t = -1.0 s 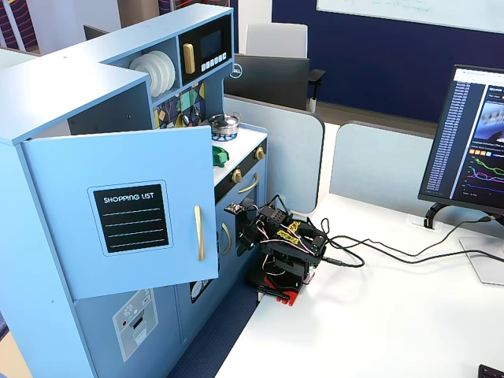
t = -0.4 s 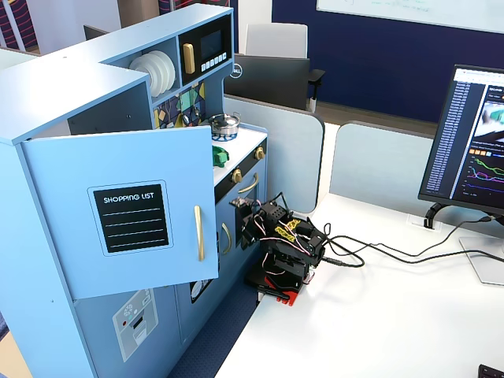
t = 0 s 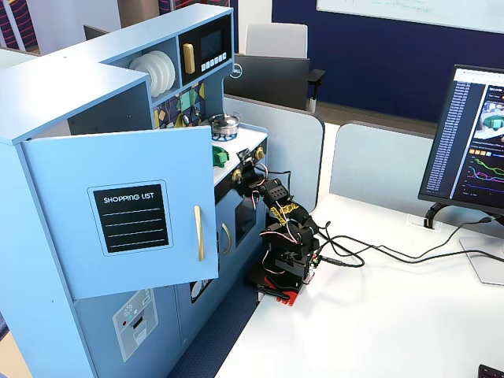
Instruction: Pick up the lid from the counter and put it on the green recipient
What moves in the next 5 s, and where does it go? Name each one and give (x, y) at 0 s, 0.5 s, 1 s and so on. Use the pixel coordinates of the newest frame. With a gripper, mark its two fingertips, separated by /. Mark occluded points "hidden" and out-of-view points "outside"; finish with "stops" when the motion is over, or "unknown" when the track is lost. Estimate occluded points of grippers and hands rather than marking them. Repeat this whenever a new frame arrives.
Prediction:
green lid: (205, 154) (205, 154) (205, 154) (204, 153) (203, 152) (198, 136) (177, 131) hidden hidden hidden hidden
black robot gripper: (227, 185)/(230, 182) (218, 165)/(222, 163) (214, 167)/(217, 164) (209, 163)/(212, 159) (204, 159)/(207, 155) (198, 140)/(201, 137) (187, 135)/(190, 132) (181, 150)/(184, 146) (181, 153)/(183, 150) (180, 157)/(182, 153) (184, 161)/(186, 157)

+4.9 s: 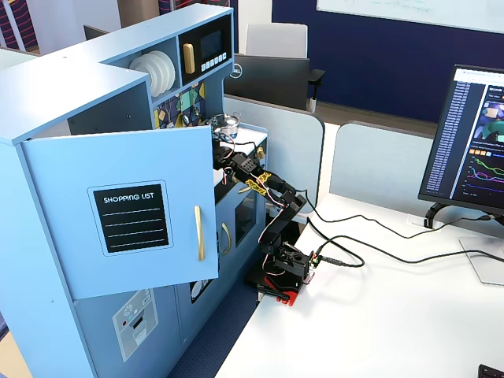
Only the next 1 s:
black robot gripper: (180, 160)/(182, 155) (200, 165)/(202, 162) (217, 210)/(219, 207)

